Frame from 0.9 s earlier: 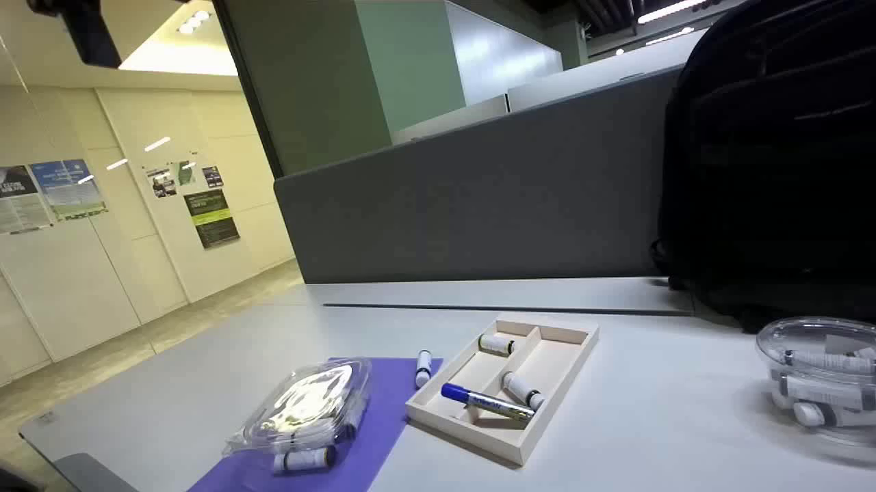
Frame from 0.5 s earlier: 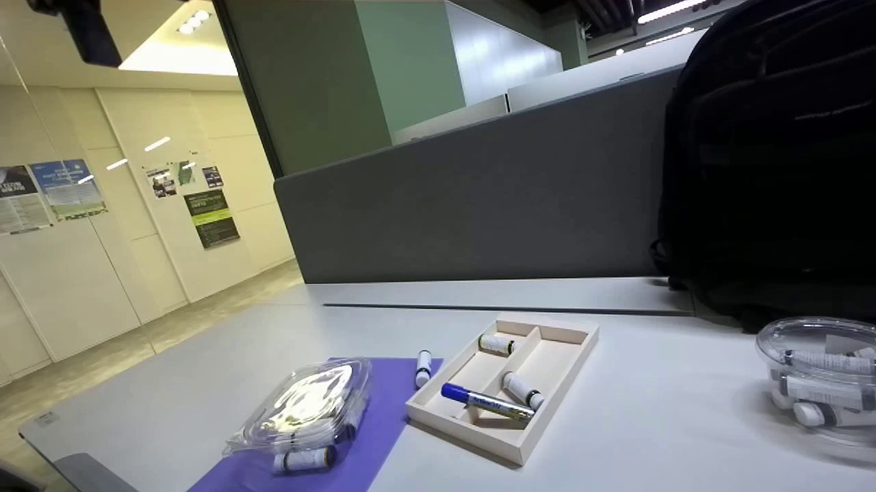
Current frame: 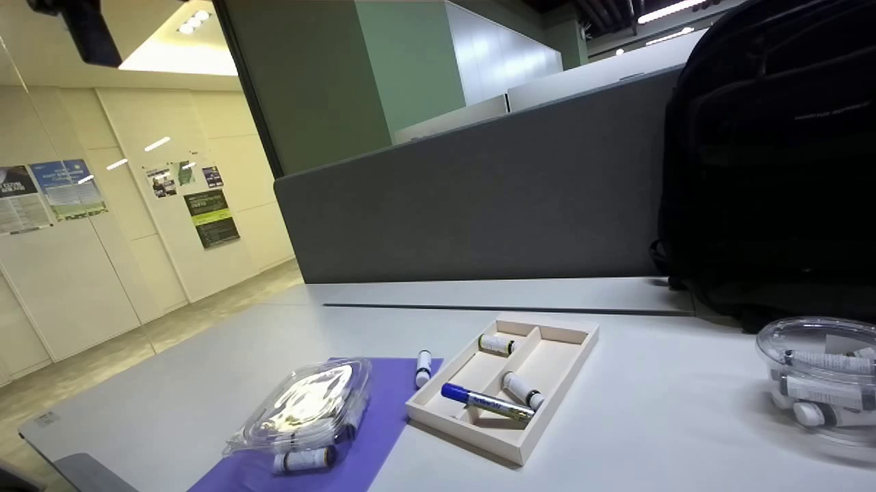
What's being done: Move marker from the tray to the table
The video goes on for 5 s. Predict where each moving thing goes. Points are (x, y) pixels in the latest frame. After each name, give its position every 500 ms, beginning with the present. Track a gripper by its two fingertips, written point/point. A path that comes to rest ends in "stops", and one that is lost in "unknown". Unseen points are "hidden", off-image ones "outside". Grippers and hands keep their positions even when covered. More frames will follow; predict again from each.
black robot gripper: (103, 63)/(189, 0) (167, 73)/(240, 15) (304, 152)/(374, 119) (354, 226)/(422, 209) (370, 232)/(430, 227) (406, 268)/(455, 283) (438, 311)/(474, 343) (455, 341)/(484, 381) (467, 366)/(493, 405) (478, 387)/(496, 414) (482, 394)/(487, 404)

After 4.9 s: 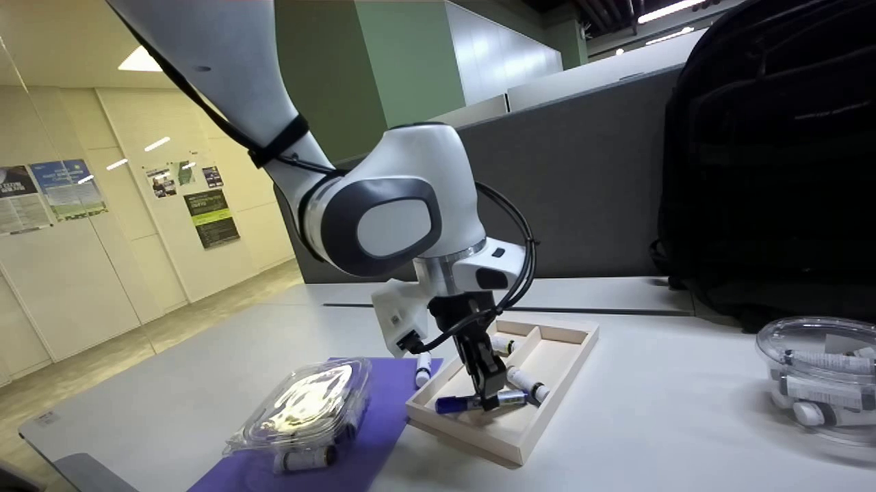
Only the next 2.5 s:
blue-capped marker: (482, 402) (454, 372) (426, 342) (411, 363) (397, 381) (385, 398)
black robot gripper: (486, 398)/(491, 409) (456, 368)/(463, 377) (426, 339)/(434, 344) (411, 361)/(420, 363) (392, 357)/(417, 361) (375, 354)/(415, 359)

